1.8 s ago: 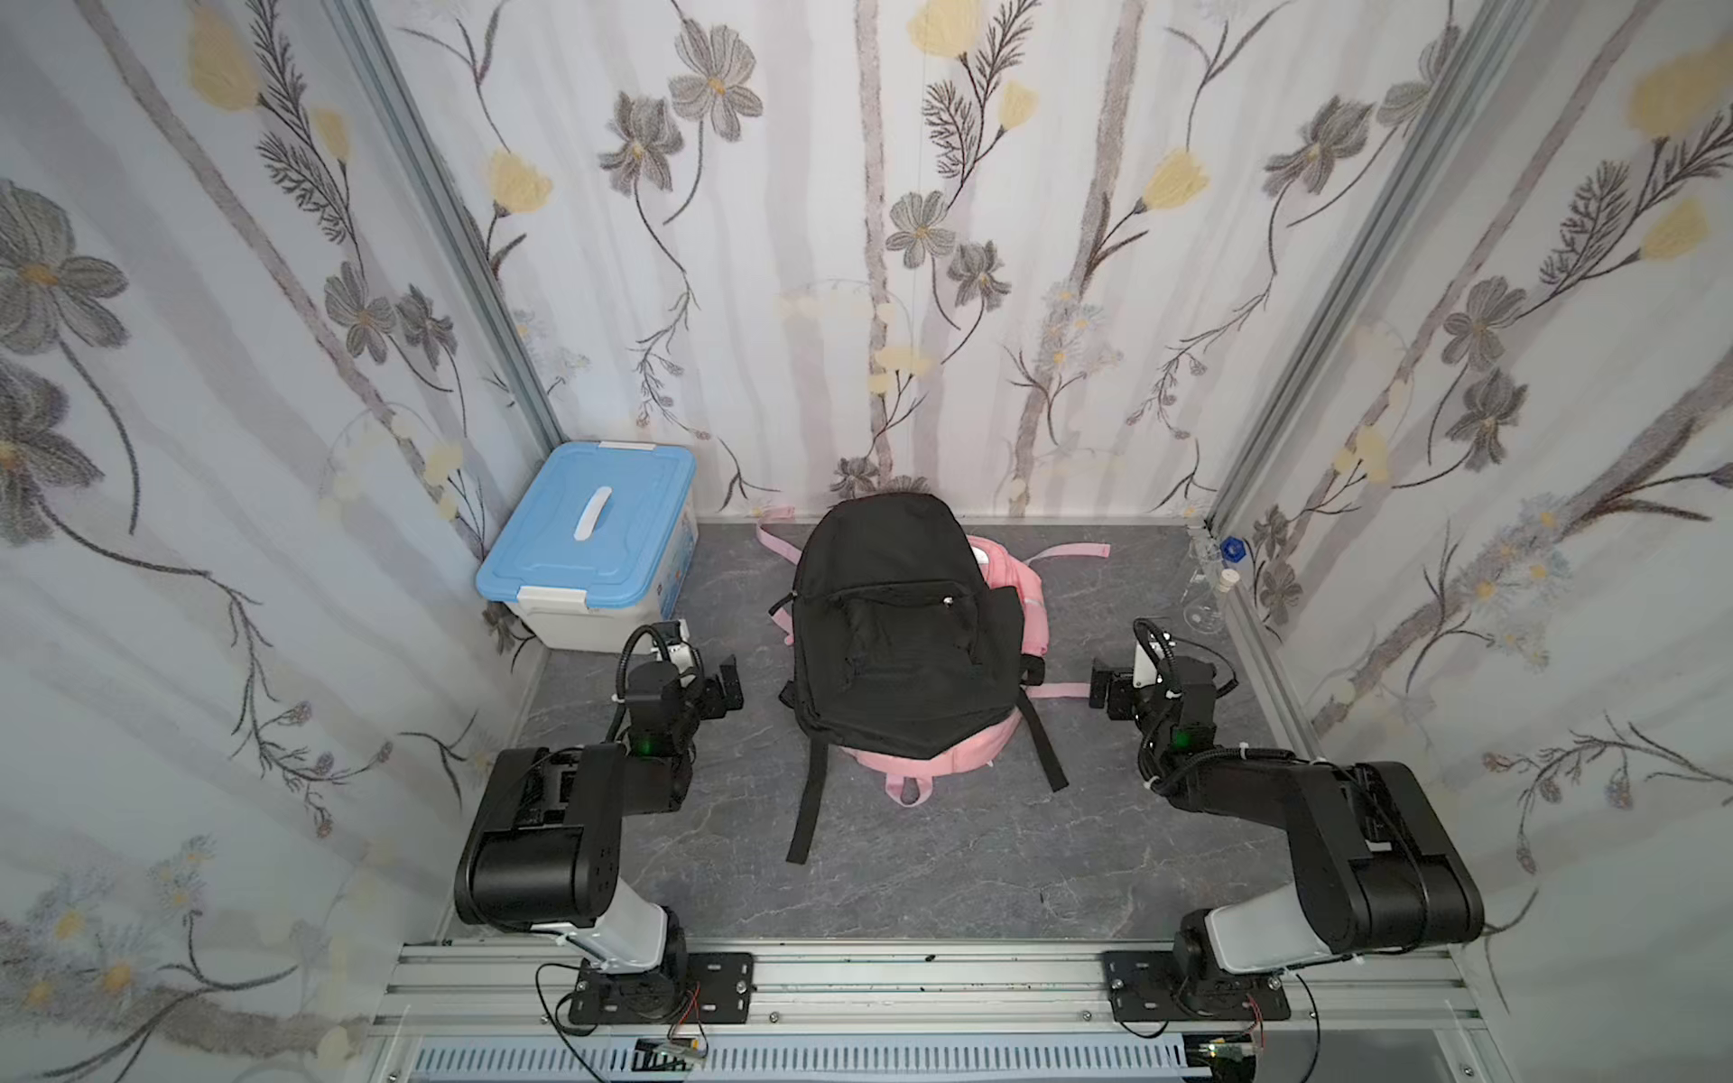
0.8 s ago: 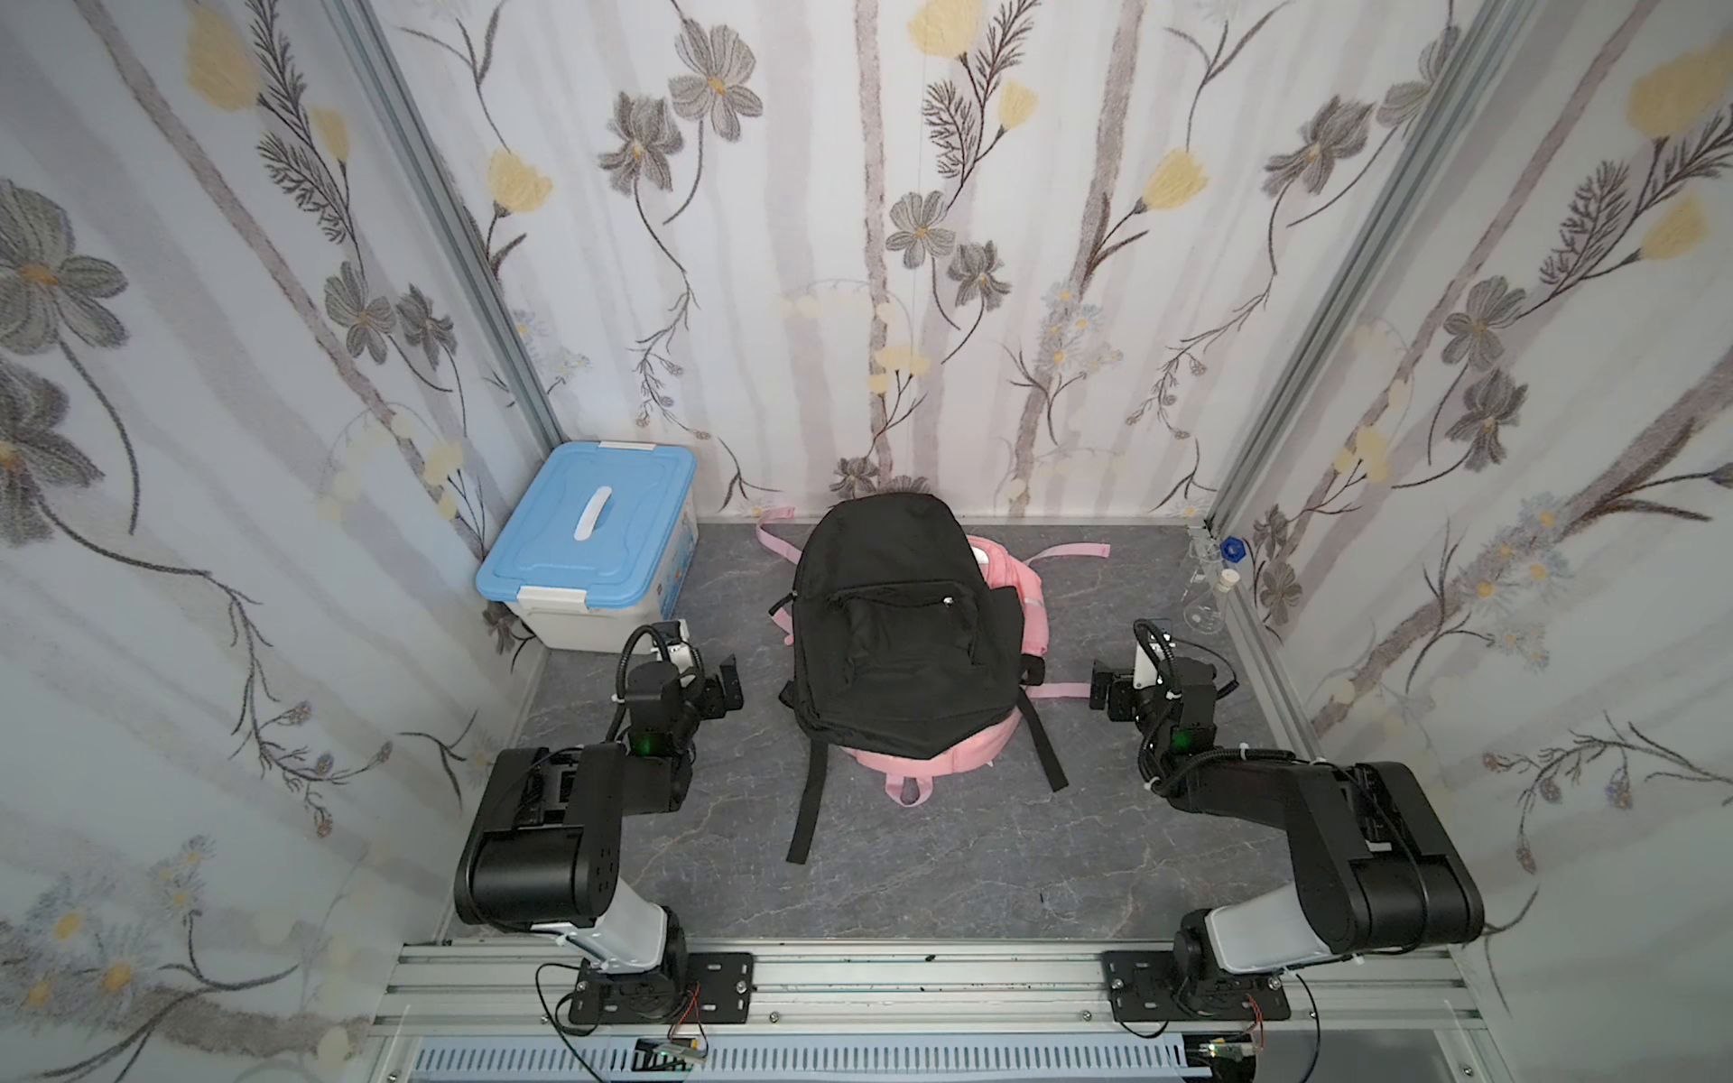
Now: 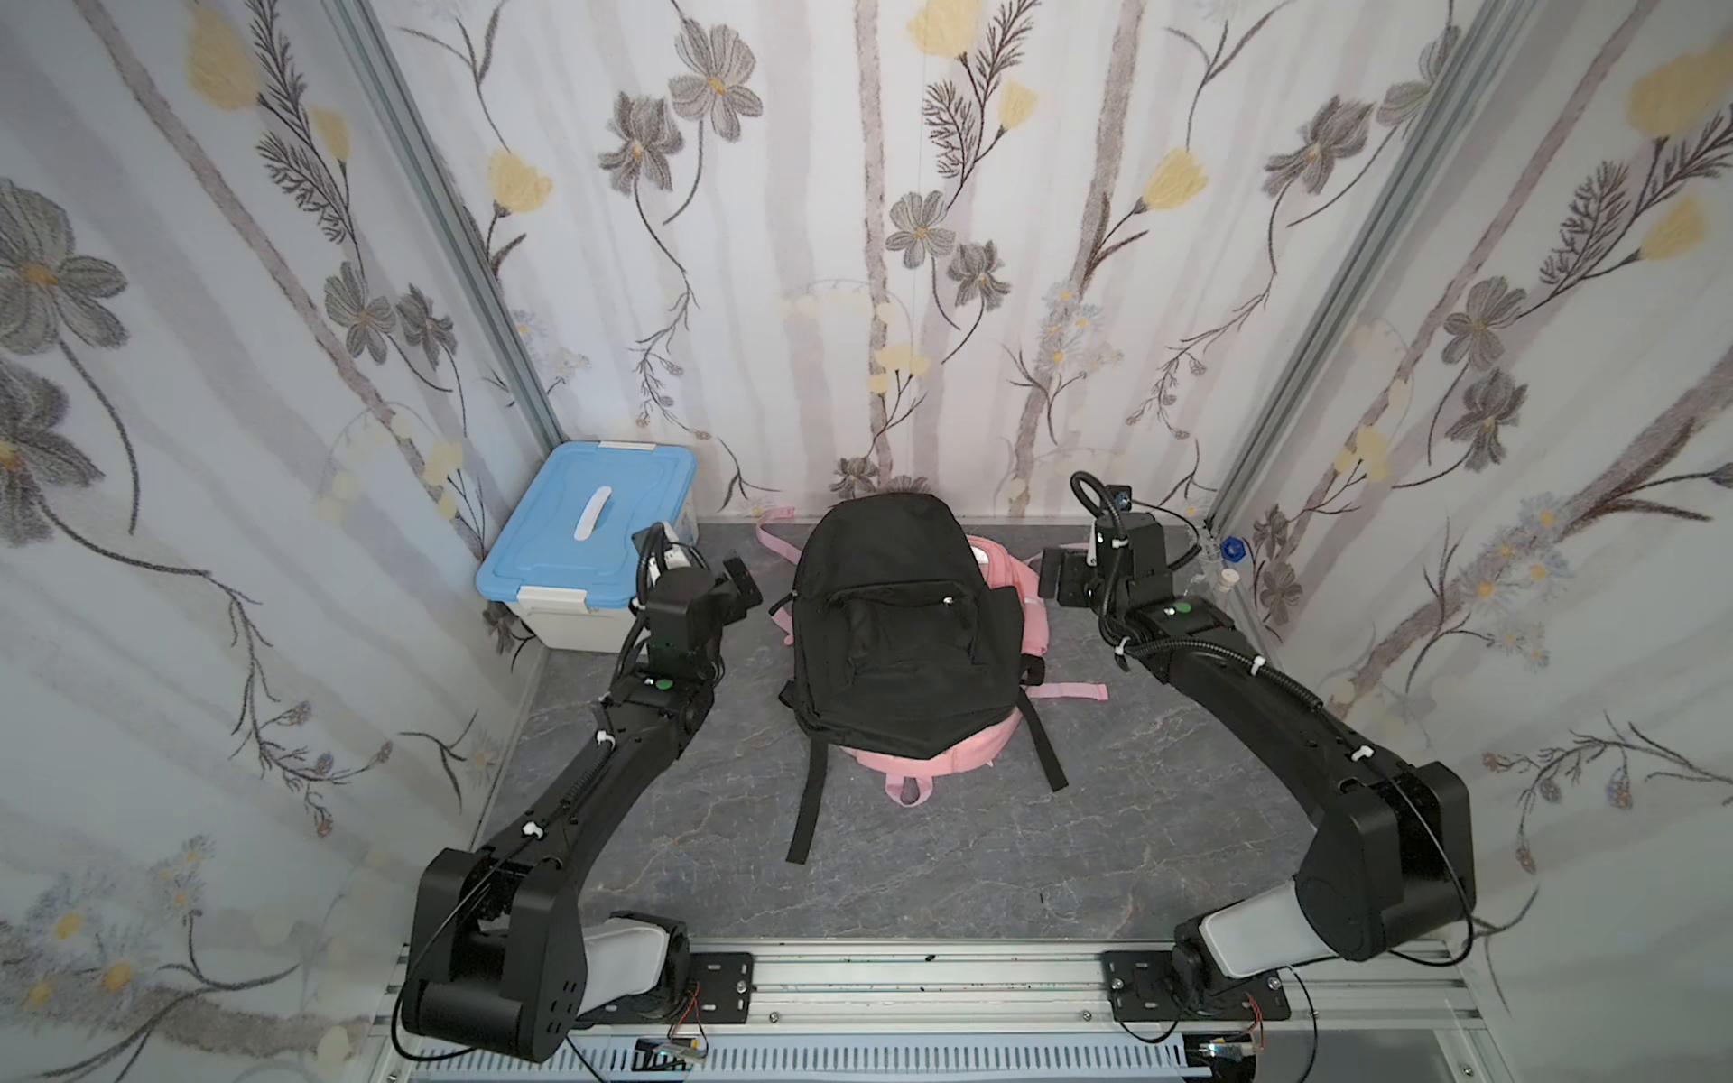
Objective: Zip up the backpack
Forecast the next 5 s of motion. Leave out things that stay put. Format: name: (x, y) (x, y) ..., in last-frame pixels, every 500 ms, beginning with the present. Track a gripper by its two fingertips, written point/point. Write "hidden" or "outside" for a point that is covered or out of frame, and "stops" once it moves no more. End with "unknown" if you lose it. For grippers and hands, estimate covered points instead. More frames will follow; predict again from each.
robot's left gripper: (668, 585)/(734, 558) (741, 521)/(784, 493) (784, 545)/(816, 516) (739, 548)/(785, 520) (734, 563)/(780, 535) (792, 540)/(821, 518) (842, 548)/(847, 543) (850, 567)/(850, 566) stops
robot's right gripper: (1049, 560)/(1118, 563) (1000, 567)/(1063, 571) (996, 588)/(1058, 588) (1003, 574)/(1067, 575) (1010, 570)/(1074, 572) (1011, 576)/(1075, 580) (1005, 582)/(1068, 587) (978, 598)/(1012, 595) (965, 633)/(995, 629) (975, 642)/(988, 639) (979, 632)/(979, 632)

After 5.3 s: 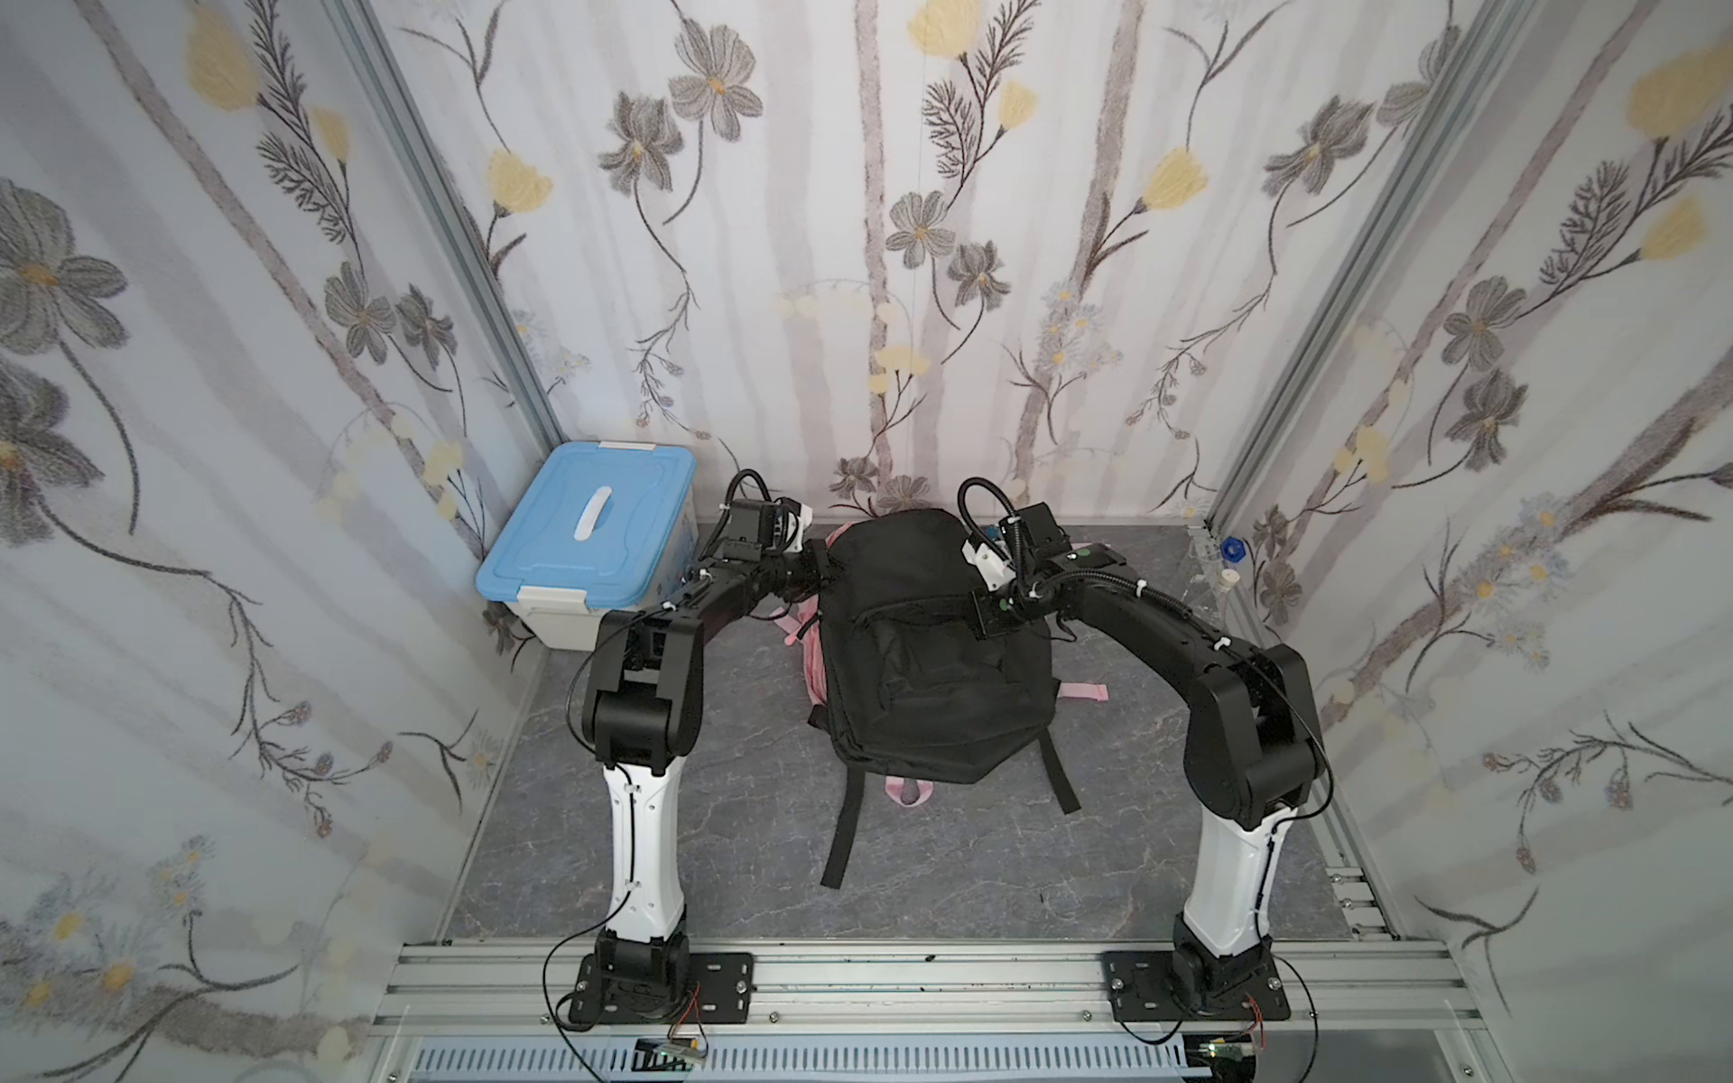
robot's left gripper: (851, 569)/(852, 569) (854, 569)/(854, 568) (856, 569)/(857, 569) (857, 569)/(858, 569) (860, 570)/(860, 569) (860, 569)/(861, 569) (861, 567)/(862, 566) (861, 567)/(862, 566) (861, 567)/(862, 567) (834, 565)/(864, 551) (799, 638)/(834, 621)
robot's right gripper: (968, 624)/(969, 624) (942, 627)/(943, 626) (916, 623)/(917, 623) (898, 624)/(899, 624) (884, 624)/(885, 624) (873, 626)/(874, 626) (852, 634)/(853, 634) (850, 648)/(851, 648) (843, 641)/(844, 641) (876, 599)/(901, 598) (948, 592)/(978, 590)

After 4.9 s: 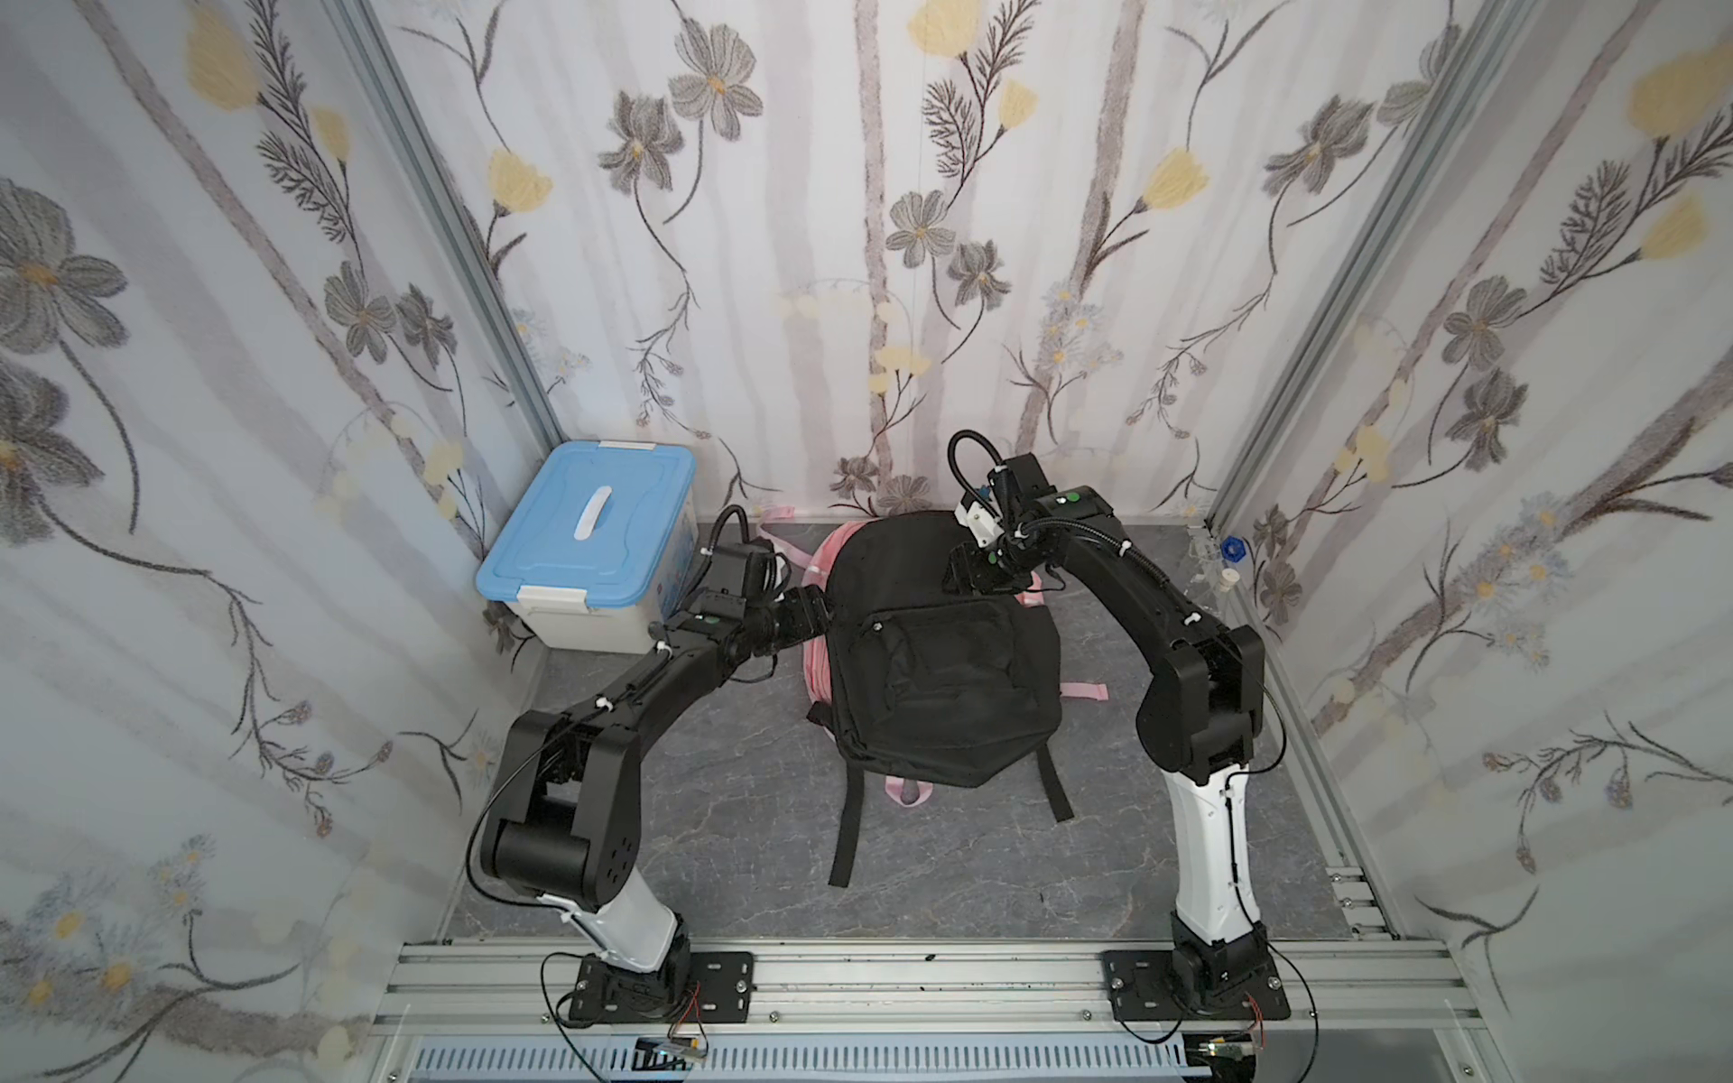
robot's left gripper: (801, 624)/(837, 609) (823, 655)/(851, 636) (855, 661)/(875, 644) (868, 656)/(875, 649) (871, 617)/(873, 616) (878, 587)/(880, 587) (886, 612)/(887, 611) stops
robot's right gripper: (943, 590)/(973, 588) (960, 596)/(990, 596) (1003, 627)/(1034, 629) (996, 643)/(1009, 645) (973, 579)/(1007, 574) (943, 556)/(971, 540) (881, 529)/(902, 507) (877, 567)/(893, 545) (861, 570)/(876, 547) (858, 571)/(870, 551) (865, 559)/(865, 558)

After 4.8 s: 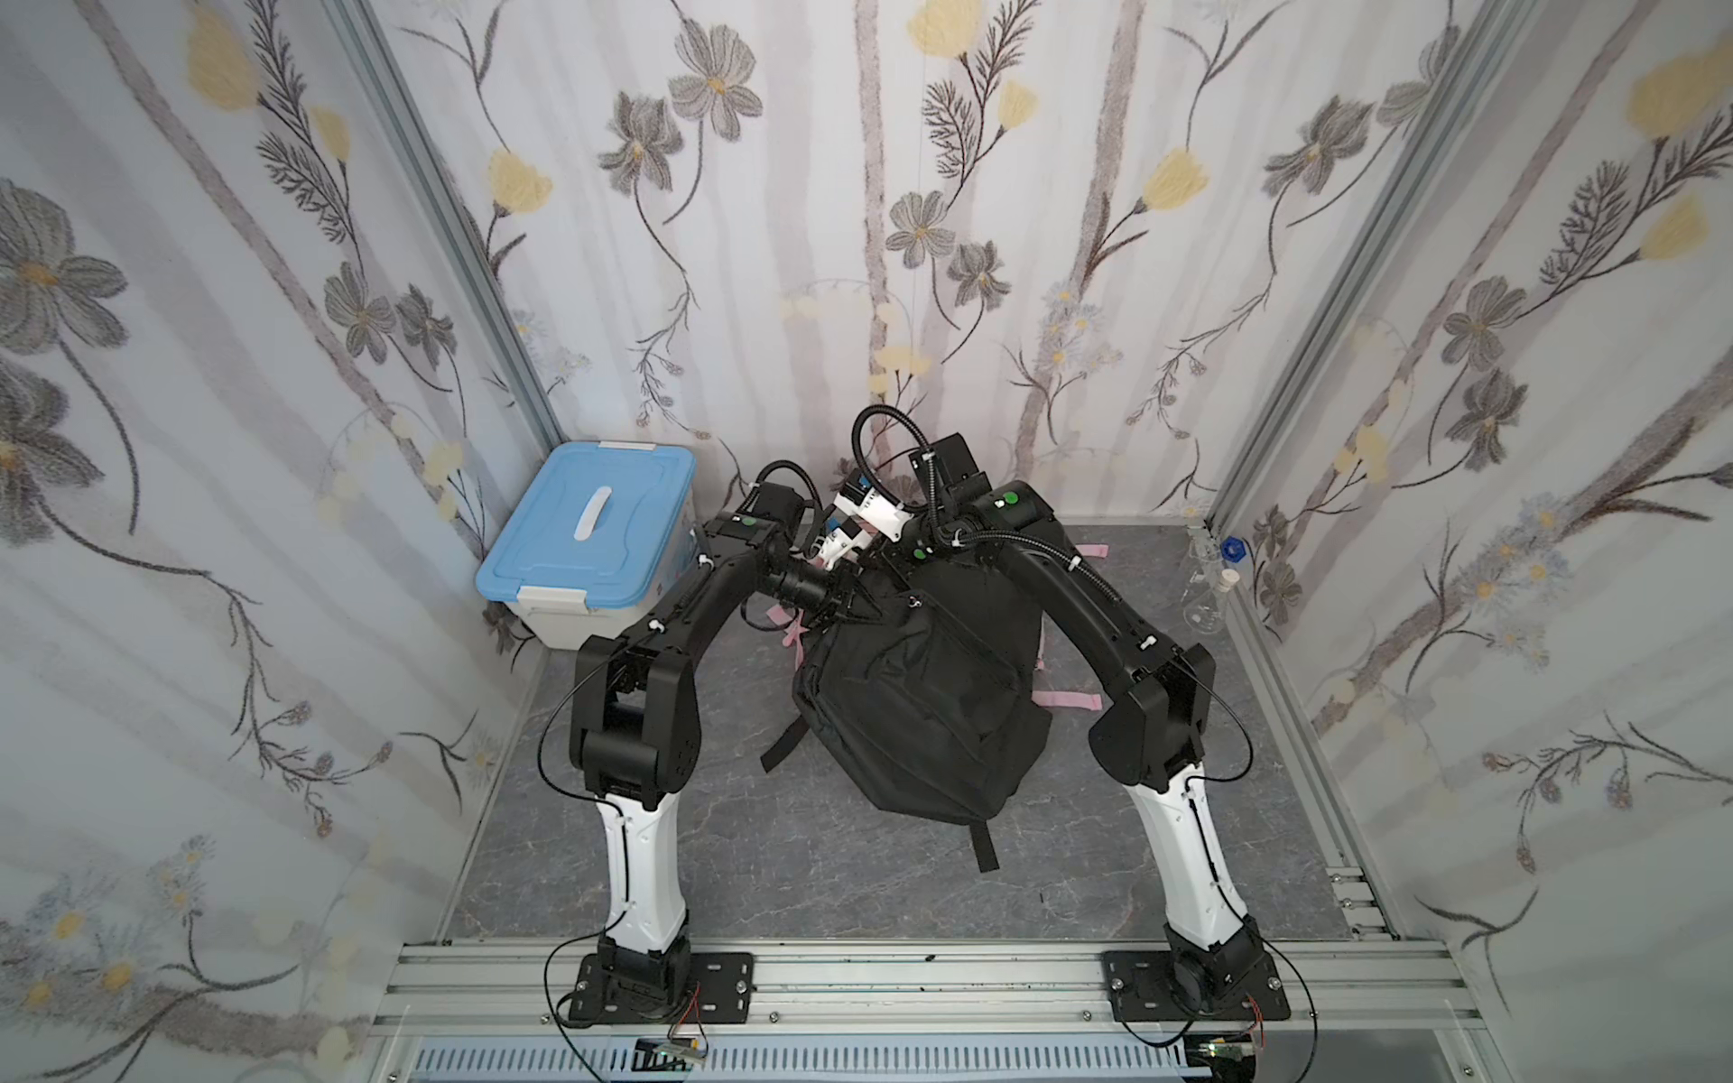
robot's left gripper: (893, 620)/(894, 619) (893, 622)/(894, 621) (892, 623)/(893, 622) (887, 630)/(888, 629) (875, 632)/(876, 631) (867, 631)/(869, 631) (863, 631)/(864, 629) (859, 626)/(860, 625) (857, 626)/(858, 625) (848, 634)/(871, 620) (819, 590)/(871, 594)
robot's right gripper: (860, 562)/(862, 561) (884, 533)/(885, 532) (902, 512)/(903, 512) (933, 504)/(934, 504) (957, 505)/(958, 505) (980, 519)/(981, 519) (1002, 533)/(1003, 533) (1027, 544)/(1027, 544) (1038, 566)/(1039, 566) (1035, 549)/(1036, 549) (1008, 540)/(1009, 541)

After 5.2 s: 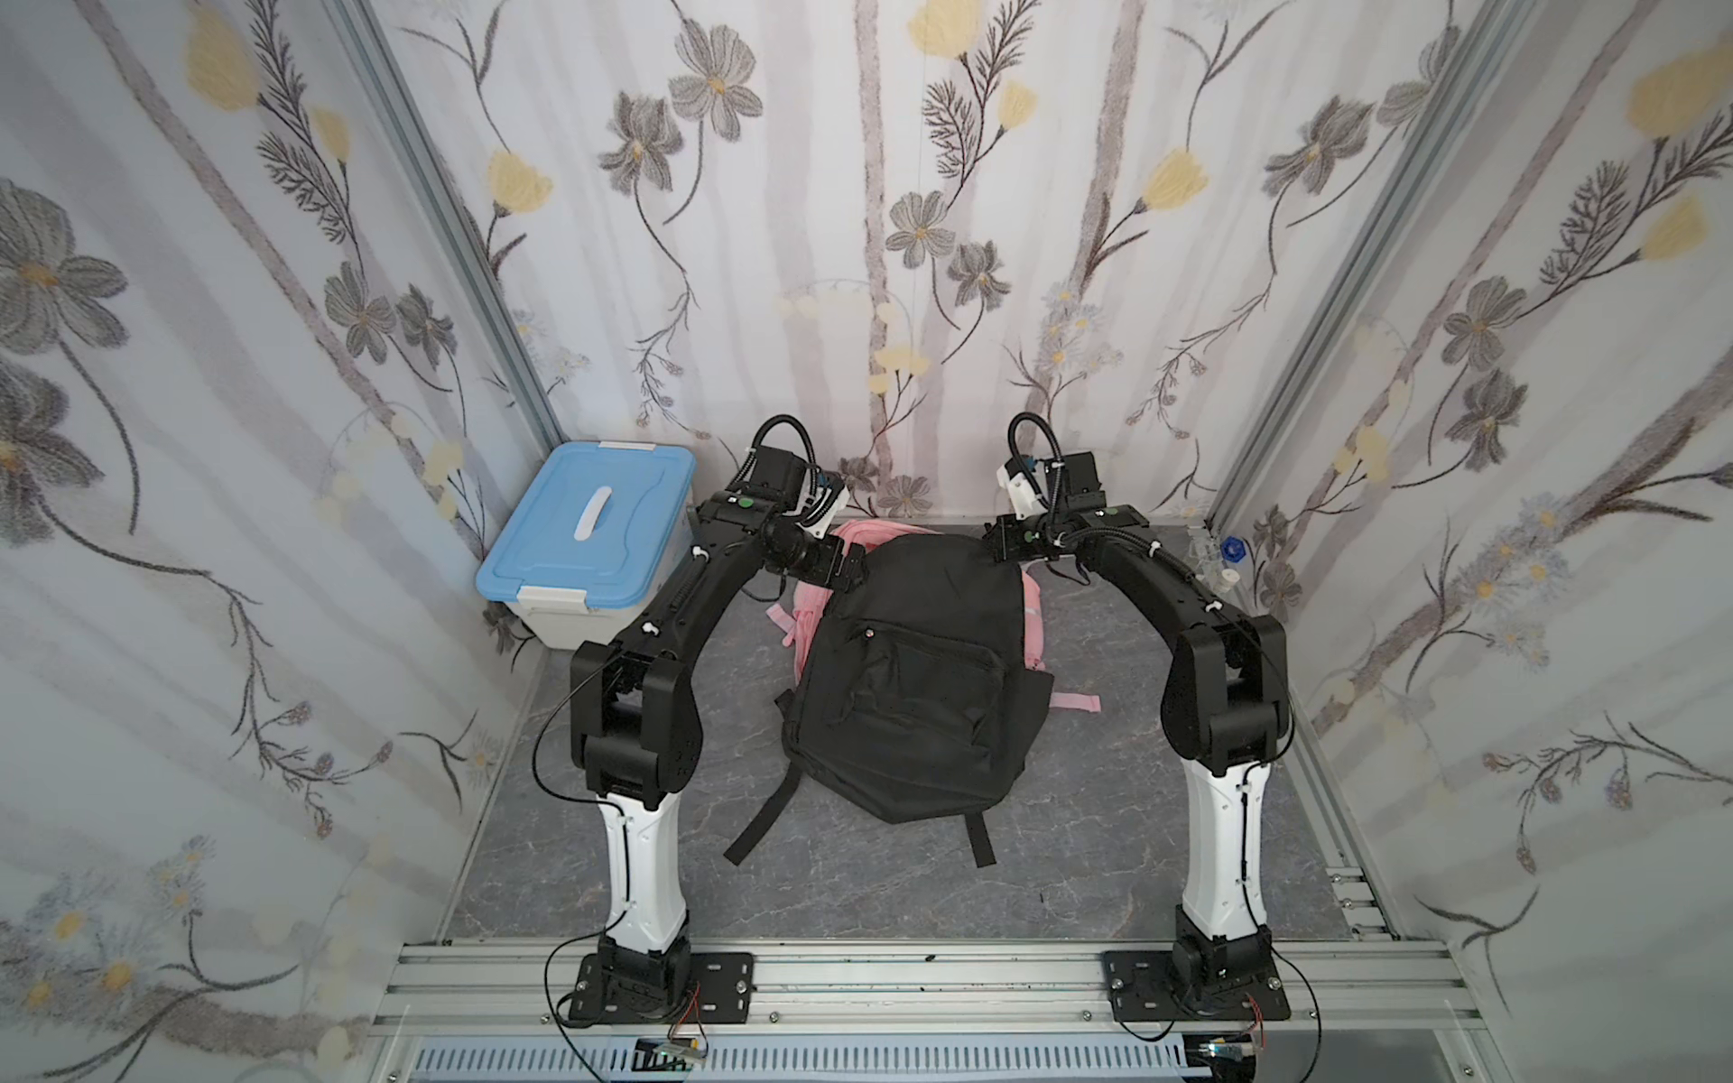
black backpack: (921, 680) (918, 680) (921, 696) (923, 720) (934, 708) stops
robot's left gripper: (817, 565)/(869, 578) (867, 520)/(904, 529) (915, 569)/(916, 569) (887, 592)/(888, 592) (867, 600)/(895, 599) (879, 575)/(904, 571) (877, 565)/(900, 557) (890, 569)/(905, 558) (845, 524)/(859, 514) (879, 529)/(885, 519) (897, 551)/(900, 540)
robot's right gripper: (985, 540)/(986, 540) (980, 541)/(981, 541) (985, 538)/(986, 538) (951, 548)/(952, 548) (914, 531)/(915, 531) (916, 529)/(917, 529) (917, 527)/(918, 527) (915, 526)/(916, 526) (903, 510)/(904, 510) stops

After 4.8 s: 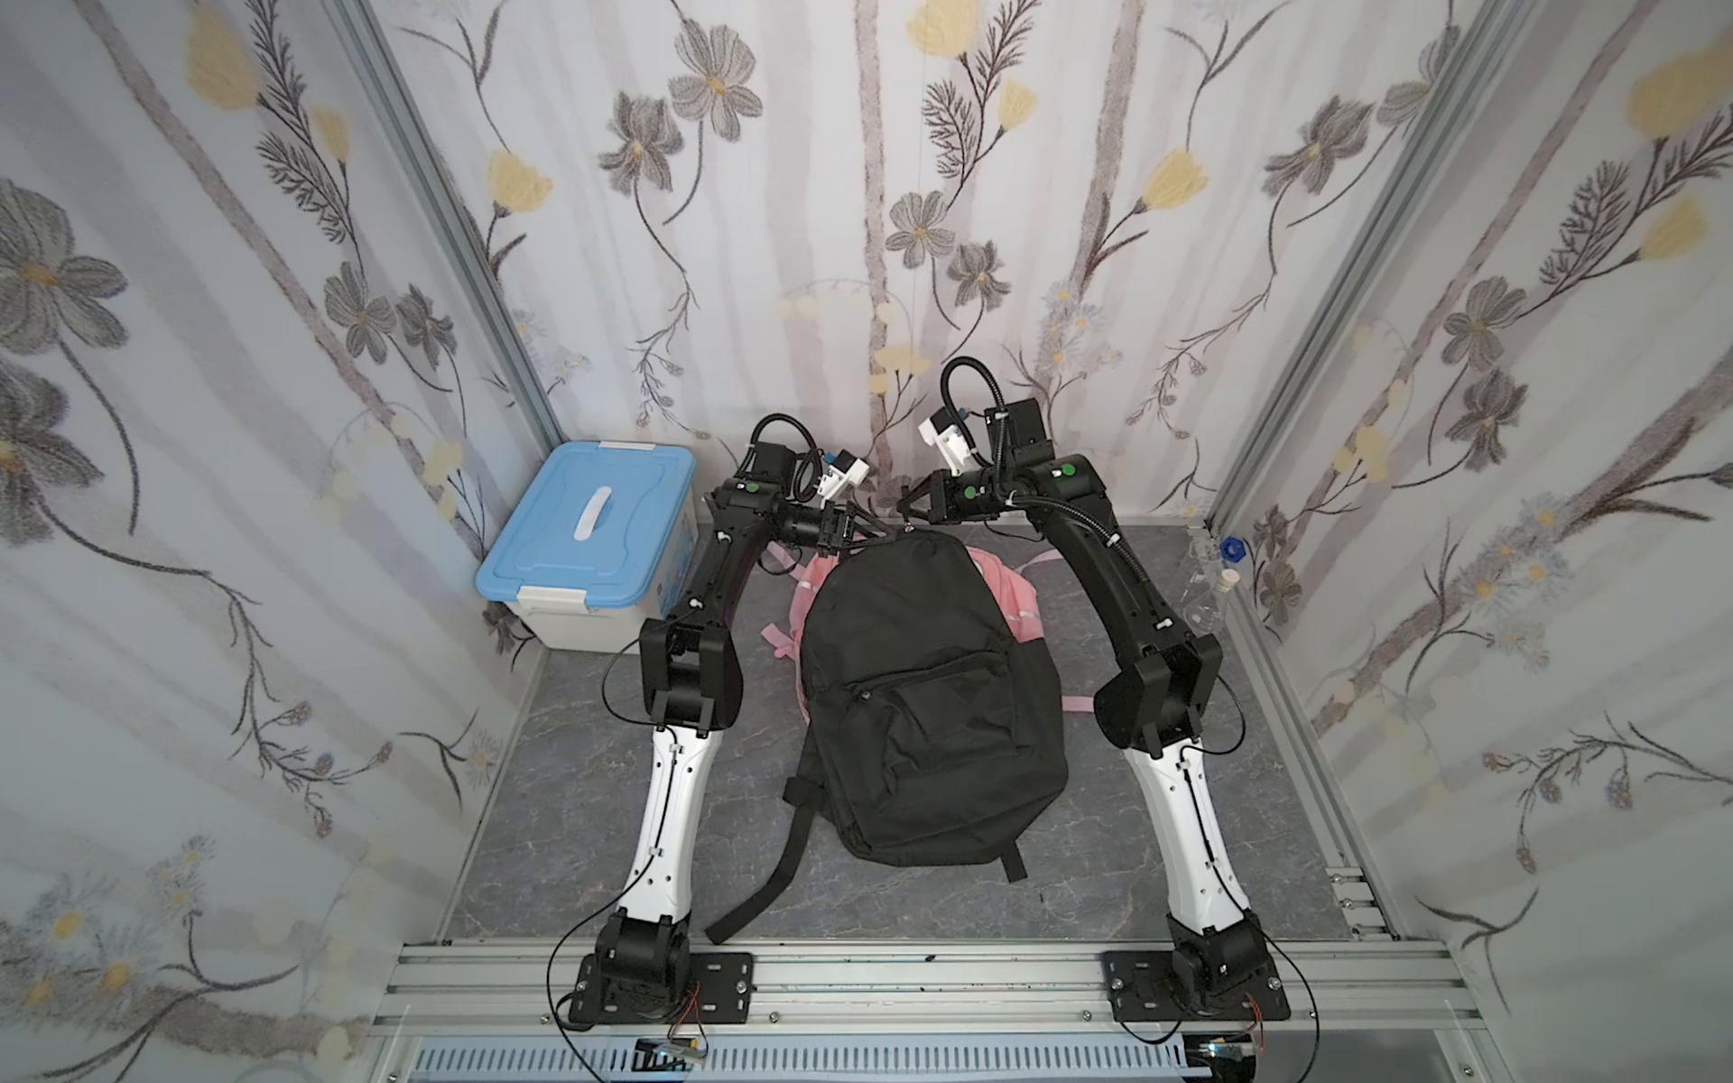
black backpack: (929, 704) (936, 704) (945, 699) (942, 695) (934, 684) (928, 675) (923, 668) (919, 666) (913, 666) (894, 666) (885, 658)
robot's left gripper: (894, 545)/(898, 534) (903, 558)/(905, 550) (909, 556)/(909, 556) (904, 551)/(905, 551) (897, 537)/(897, 537) (893, 533)/(893, 533) (879, 523)/(879, 522) (873, 520)/(874, 520) (873, 520)/(873, 519) (864, 515)/(864, 515) (855, 511)/(855, 510)
robot's right gripper: (900, 505)/(900, 505) (901, 503)/(902, 503) (889, 491)/(890, 491) (912, 497)/(913, 497) (941, 500)/(941, 500) (969, 511)/(970, 511) (987, 532)/(988, 532) (1003, 557)/(1004, 557) (1009, 567)/(1010, 567) (980, 591)/(981, 591) (1003, 596)/(1031, 597)

